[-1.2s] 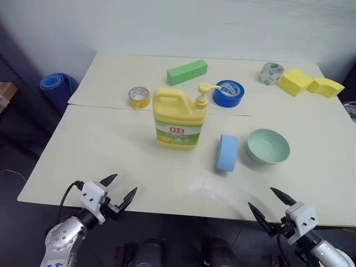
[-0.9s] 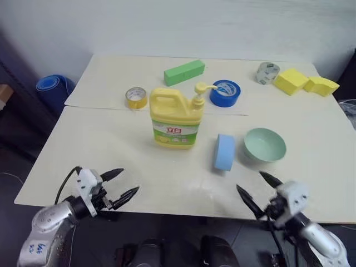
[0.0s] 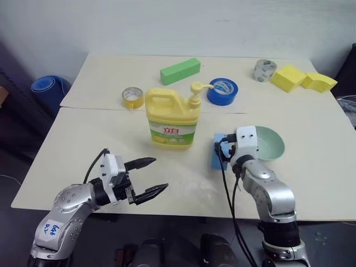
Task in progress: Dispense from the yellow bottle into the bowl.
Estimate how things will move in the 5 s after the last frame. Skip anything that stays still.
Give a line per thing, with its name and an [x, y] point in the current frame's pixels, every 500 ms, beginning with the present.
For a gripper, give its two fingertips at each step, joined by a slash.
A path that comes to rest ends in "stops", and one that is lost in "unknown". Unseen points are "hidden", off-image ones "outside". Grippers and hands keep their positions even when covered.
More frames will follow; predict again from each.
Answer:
light blue curved foam block: [221, 151] [219, 146] [262, 118] [301, 133] [315, 153] stops
pale green bowl: [265, 145] [265, 145] [265, 145] [265, 145] [265, 145] [266, 144] [255, 130] [233, 102] [231, 101] stops
yellow bottle pump head: [204, 87] [204, 87] [204, 87] [204, 87] [204, 87] [204, 87] [204, 87] [204, 87] [205, 88] [206, 91] [204, 95]
left gripper: [156, 159]/[169, 184] [158, 157]/[170, 183] [160, 153]/[172, 179] [166, 150]/[177, 176] [170, 148]/[181, 174] [167, 143]/[178, 168] [176, 106]/[183, 123] [205, 59]/[206, 62] [216, 72]/[217, 75] [216, 79]/[217, 82] [214, 86]/[215, 88]
right gripper: [214, 146]/[232, 142] [209, 146]/[228, 139] [247, 127]/[272, 118] [287, 125]/[315, 117] [276, 141]/[301, 132] [240, 153]/[254, 146] [236, 140]/[243, 136] [219, 121]/[225, 115] [215, 120]/[222, 113] stops

